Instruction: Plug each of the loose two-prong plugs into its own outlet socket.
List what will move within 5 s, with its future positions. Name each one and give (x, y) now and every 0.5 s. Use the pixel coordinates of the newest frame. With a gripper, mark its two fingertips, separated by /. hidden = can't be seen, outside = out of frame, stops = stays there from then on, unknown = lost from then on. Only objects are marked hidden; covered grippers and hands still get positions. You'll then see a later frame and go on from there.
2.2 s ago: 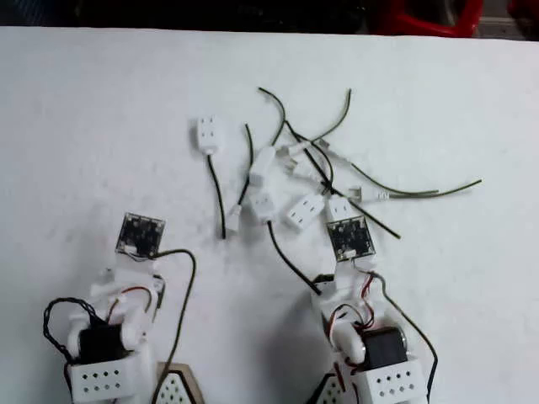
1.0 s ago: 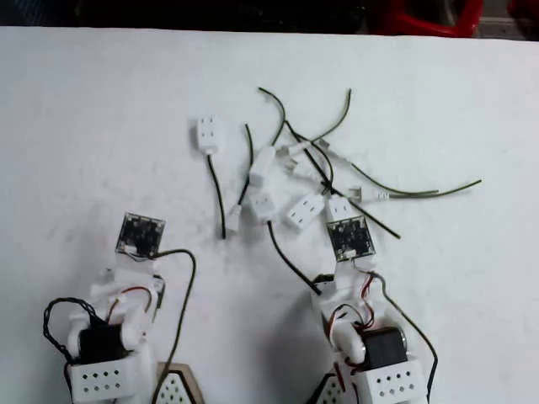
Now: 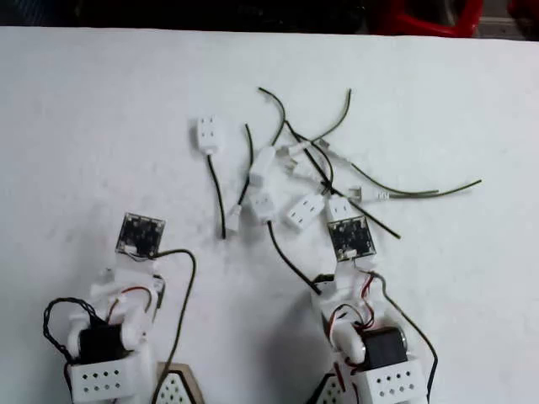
white two-prong plug with black cord: (400, 194) (400, 194) (400, 194) (400, 194) (400, 194) (400, 194) (400, 193) (401, 191) (403, 190) (407, 192) (413, 194)
white outlet socket with black cord: (273, 231) (273, 231) (278, 238) (284, 244) (287, 248) stops
left gripper: (133, 258)/(141, 259) (122, 227)/(145, 233) (123, 230)/(146, 236) (125, 234)/(147, 239) stops
right gripper: (330, 274)/(340, 272) (330, 277)/(340, 274) (346, 243)/(359, 241) (361, 209)/(378, 207) (371, 187)/(390, 189) (371, 181)/(391, 195) (372, 180)/(391, 199) (375, 184)/(388, 201) (378, 193)/(387, 205) (390, 203)/(399, 211) (409, 212)/(419, 218)

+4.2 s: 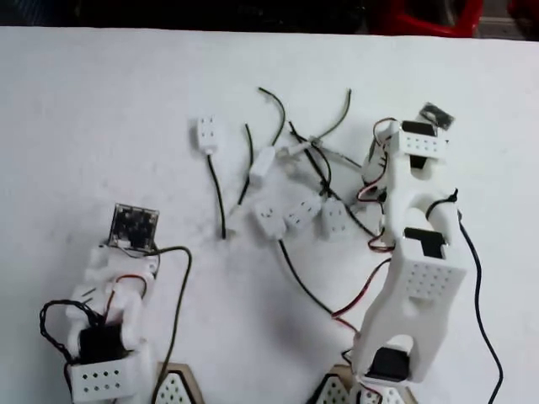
white two-prong plug with black cord: (404, 190) (410, 193) (415, 195) (417, 200) (416, 207) (416, 213) (416, 215) (409, 215) (403, 217) (397, 221) (412, 215)
white two-prong plug with curved cord: (359, 166) (358, 167) (357, 168) (357, 168) (357, 168) (357, 168) (357, 168) (356, 169) (354, 172) (352, 176) (350, 181)
right gripper: (379, 198)/(387, 206) (398, 207)/(407, 214) (417, 215)/(427, 221) (424, 224)/(434, 228) (423, 232)/(433, 236) (422, 240)/(432, 243) (420, 244)/(430, 247) (414, 243)/(424, 247) (403, 245)/(413, 248) (397, 249)/(407, 252) (411, 246)/(422, 249)

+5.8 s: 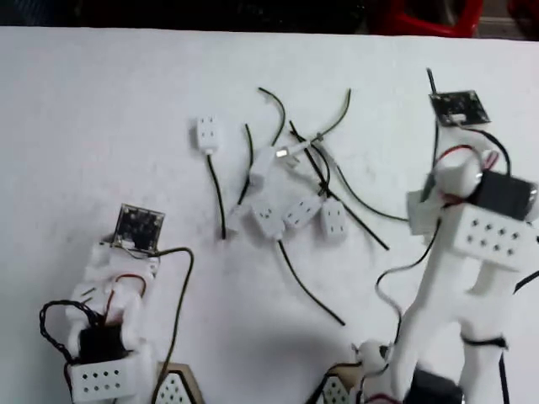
white two-prong plug with black cord: (433, 165) (363, 150) (275, 180) (230, 214) (247, 238) (287, 221) (290, 199) (281, 185) (285, 179) (289, 185) (283, 193)
left gripper: (127, 234)/(149, 240) (123, 222)/(147, 228) (144, 190)/(167, 193) (177, 177)/(198, 182) (216, 193)/(235, 203) (173, 201)/(193, 207) (151, 222)/(172, 229) (154, 235)/(174, 245) stops
right gripper: (423, 201)/(435, 203) (339, 193)/(350, 190) (263, 219)/(276, 212) (216, 241)/(230, 230) (216, 250)/(229, 238) (254, 219)/(266, 212) (270, 207)/(281, 202) (272, 211)/(283, 205) (278, 212)/(289, 206) (283, 213)/(294, 207) (283, 219)/(294, 212)

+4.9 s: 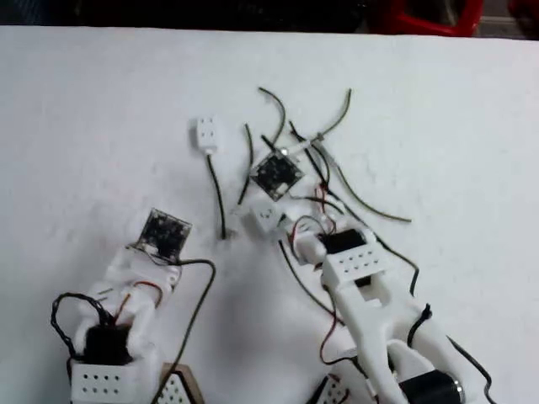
white two-prong plug with black cord: (285, 193) (284, 194) (287, 194) (288, 189) (297, 184) (299, 182) (301, 179) (294, 187) (324, 185) (389, 172) (428, 180)
left gripper: (157, 237)/(175, 247) (157, 237)/(175, 247) (157, 237)/(175, 247) (157, 237)/(175, 247) (157, 237)/(175, 247) (157, 237)/(175, 247) (157, 237)/(175, 247) (157, 237)/(175, 247) (169, 230)/(195, 245) (191, 217)/(232, 243) (242, 203)/(269, 234)
right gripper: (284, 219)/(295, 212) (284, 219)/(295, 212) (286, 219)/(296, 212) (286, 216)/(297, 210) (291, 215)/(302, 210) (294, 214)/(305, 209) (297, 212)/(308, 207) (294, 216)/(305, 211) (312, 200)/(324, 198) (352, 166)/(365, 169) (385, 164)/(396, 172)

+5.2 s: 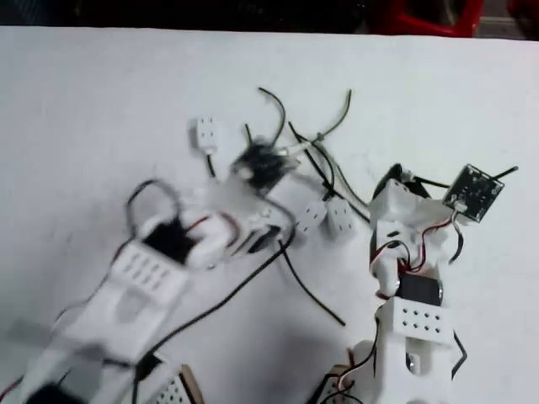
white two-prong plug with black cord: (443, 183) (456, 188) (456, 188) (455, 188) (388, 181) (321, 177) (271, 175) (272, 174) (276, 170) (277, 166) (279, 166)
white outlet socket with curved black cord: (317, 199) (317, 199) (303, 190) (294, 184) (294, 184) (294, 184) (294, 184) (294, 184) (294, 186) stops
left gripper: (263, 198)/(284, 231) (301, 198)/(318, 223) (285, 189)/(301, 216) (276, 178)/(291, 206) (195, 173)/(218, 196) (147, 202)/(175, 216) (118, 231)/(151, 237) stops
right gripper: (398, 163)/(408, 173) (411, 166)/(421, 176) (411, 166)/(421, 176) (411, 166)/(421, 176) (350, 175)/(362, 177) (296, 189)/(309, 186) (259, 200)/(271, 194) (261, 197)/(273, 191) (267, 197)/(279, 192) (270, 197)/(282, 192) (273, 198)/(282, 192)

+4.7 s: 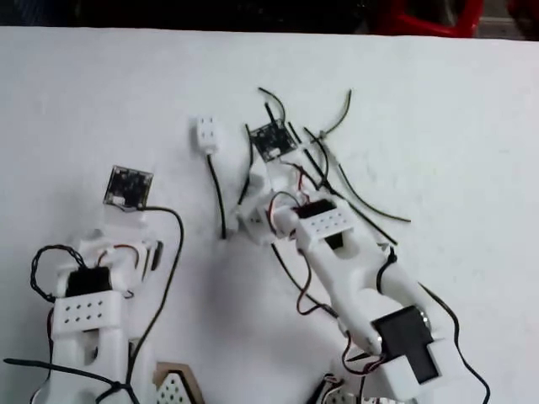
white two-prong plug with black cord: (276, 165) (280, 166) (284, 168) (286, 168) (278, 162) (275, 154) (279, 134) (340, 94) (384, 79) (388, 82) (388, 82)
white outlet socket with curved black cord: (296, 189) (296, 189) (296, 189) (296, 189) (296, 189) (294, 186) (295, 172) (342, 145) (379, 135) (385, 137) (386, 138)
right gripper: (270, 197)/(282, 192) (275, 199)/(283, 191) (279, 202)/(283, 191) (281, 203)/(283, 190) (277, 199)/(278, 186) (272, 192)/(274, 180) (272, 175)/(275, 164) (320, 134)/(327, 124) (360, 114)/(368, 106) (363, 114)/(376, 105) (361, 109)/(381, 100)

